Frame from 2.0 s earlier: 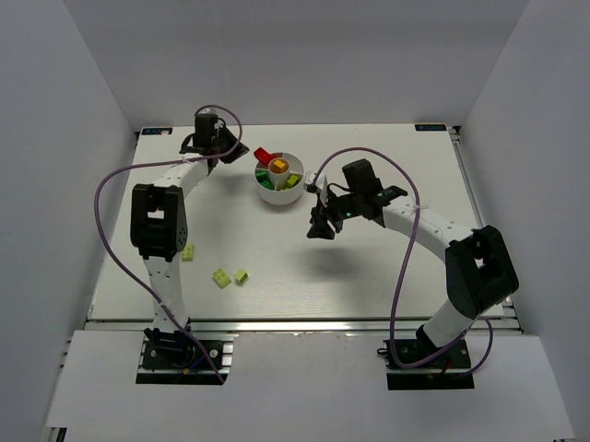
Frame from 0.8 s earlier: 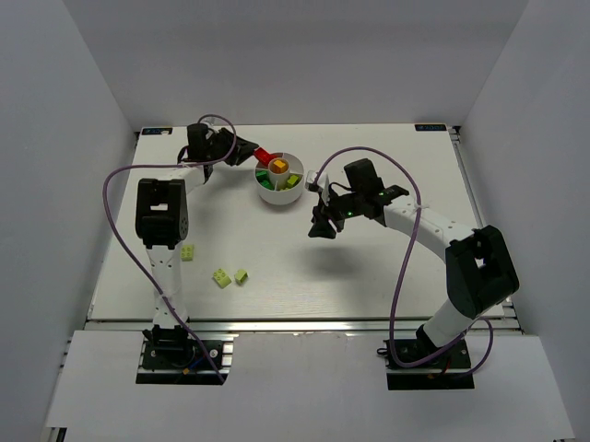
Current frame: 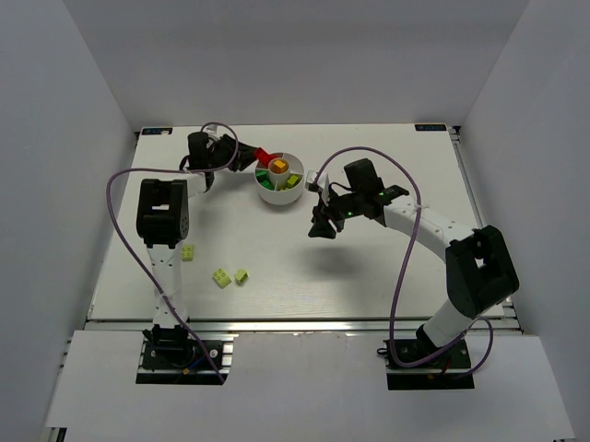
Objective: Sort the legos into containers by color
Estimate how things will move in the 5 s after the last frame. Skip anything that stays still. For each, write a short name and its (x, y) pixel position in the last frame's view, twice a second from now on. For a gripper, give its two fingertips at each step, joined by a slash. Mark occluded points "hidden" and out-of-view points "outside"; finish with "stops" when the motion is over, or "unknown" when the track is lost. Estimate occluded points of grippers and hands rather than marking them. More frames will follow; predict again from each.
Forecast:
small lime lego brick: (241, 276) (241, 276) (241, 276) (241, 276) (241, 276) hidden (241, 276) (243, 273) (266, 237) (296, 169) (294, 158)
robot's left gripper: (259, 156)/(261, 150) (260, 156)/(261, 150) (256, 151)/(258, 143) (189, 142)/(189, 142) (146, 237)/(166, 215) (143, 270)/(164, 246) (145, 274)/(165, 250) (147, 274)/(167, 250) (166, 273)/(183, 249) (173, 266)/(188, 243) (173, 267)/(189, 244)
robot's right gripper: (308, 234)/(311, 222) (308, 234)/(311, 222) (308, 234)/(311, 221) (310, 256)/(301, 229) (270, 291)/(255, 277) (244, 284)/(232, 267) (242, 283)/(232, 270) (240, 280)/(236, 275) (265, 220)/(266, 214) (301, 164)/(305, 161) (296, 152)/(300, 151)

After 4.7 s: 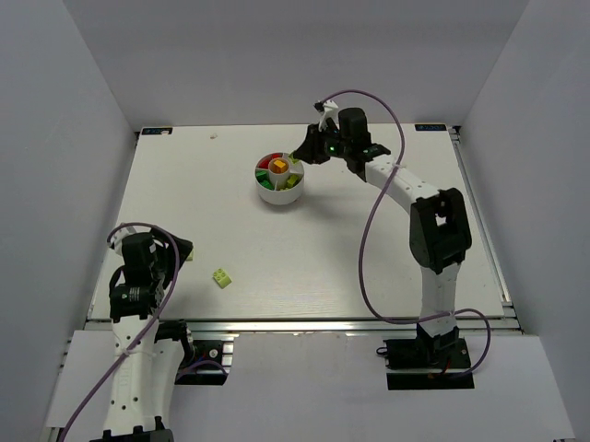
small lime lego brick: (294, 157) (295, 159) (294, 168) (294, 171) (294, 171) (294, 171) (294, 171) (294, 171) (294, 171) (294, 171) hidden
lime lego brick: (187, 252) (187, 252) (187, 252) (187, 252) (187, 252) (187, 252) (187, 252) (187, 252) (188, 250) (215, 216) (257, 206)
robot's left gripper: (173, 266)/(188, 242) (175, 269)/(190, 246) (175, 269)/(190, 246) (179, 265)/(188, 252) (169, 248)/(190, 232) (171, 255)/(194, 246) (179, 256)/(195, 252) (179, 256)/(194, 251) (182, 254)/(193, 250) (221, 213)/(227, 205) (262, 207)/(263, 196)
robot's right gripper: (295, 154)/(299, 153) (297, 151)/(301, 150) (294, 159)/(304, 157) (297, 168)/(307, 151) (303, 213)/(306, 190) (303, 213)/(307, 190) (303, 213)/(307, 190) (303, 214)/(306, 191) (303, 215)/(305, 191) (283, 215)/(289, 206) (262, 201)/(275, 196)

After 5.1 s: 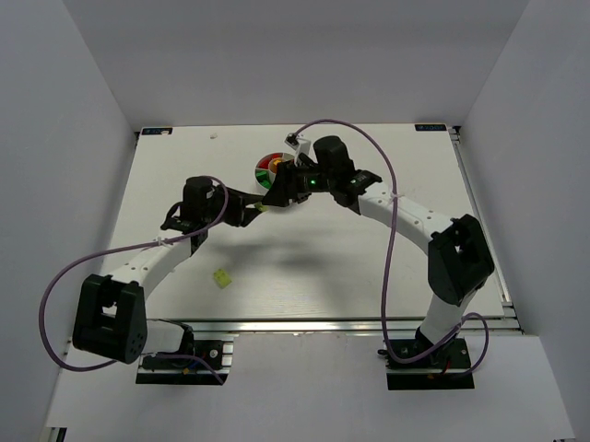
lime lego brick: (261, 205) (264, 199) hidden (275, 175) (302, 157) (297, 158) hidden hidden (295, 170) stops
lime lego brick: (221, 278) (221, 278) (221, 278) (221, 278) (221, 278) (221, 278) (221, 278) (221, 278) (221, 278) (223, 276) (230, 264)
robot's left gripper: (261, 208)/(263, 197) (268, 202)/(267, 191) (269, 201)/(267, 190) (257, 214)/(258, 188) (207, 228)/(221, 202) (195, 248)/(213, 223) (193, 259)/(212, 236) (200, 271)/(215, 256) (201, 283)/(222, 268) (211, 280)/(224, 271) (228, 252)/(236, 244)
robot's right gripper: (262, 201)/(275, 196) (261, 205)/(274, 201) (261, 200)/(267, 198) (275, 183)/(281, 180) (302, 163)/(308, 160) (295, 164)/(301, 161) (289, 169)/(305, 162) (294, 179)/(308, 163) (301, 200)/(302, 193) (301, 210)/(302, 201) (283, 227)/(284, 218)

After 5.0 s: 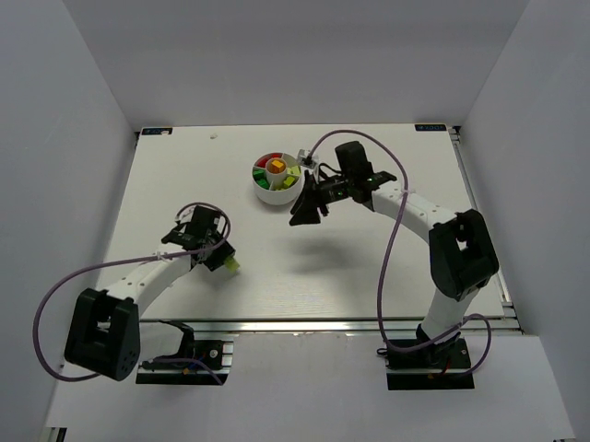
lime lego brick: (230, 263) (253, 227) (257, 217) (257, 215) (259, 211) (282, 177) (295, 143) (293, 156) (289, 160) stops
robot's left gripper: (223, 261)/(232, 253) (249, 226)/(253, 216) (255, 216)/(258, 206) (255, 215)/(257, 204) (255, 219)/(258, 200) (241, 222)/(247, 196) (228, 232)/(235, 206) (226, 241)/(232, 214) (225, 242)/(232, 215) (224, 243)/(232, 218) (212, 208)/(227, 190)
robot's right gripper: (288, 223)/(289, 213) (259, 222)/(267, 217) (257, 220)/(268, 216) (255, 216)/(263, 214) (255, 214)/(258, 212) (279, 186)/(283, 184) (294, 153)/(298, 150) (291, 162)/(295, 159) (289, 168)/(297, 161) (287, 169)/(303, 156) (310, 158)/(329, 139)

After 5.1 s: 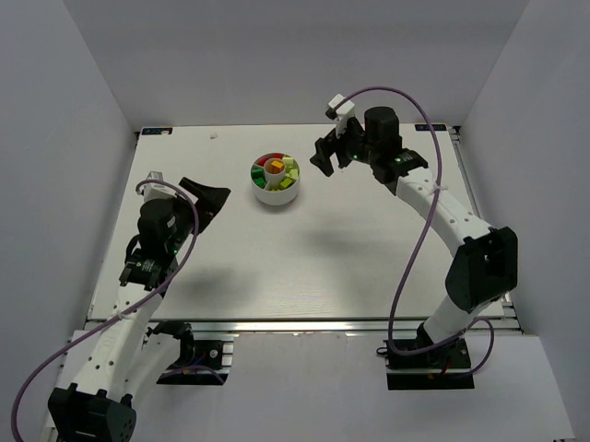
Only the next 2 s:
robot's left gripper: (211, 207)/(227, 189) (197, 193)/(219, 181) (184, 200)/(207, 188) (187, 204)/(210, 191) (190, 206)/(213, 196)
robot's right gripper: (311, 159)/(331, 140) (328, 184)/(348, 164) (344, 188)/(371, 177) (350, 195)/(377, 182) (350, 206)/(376, 191)

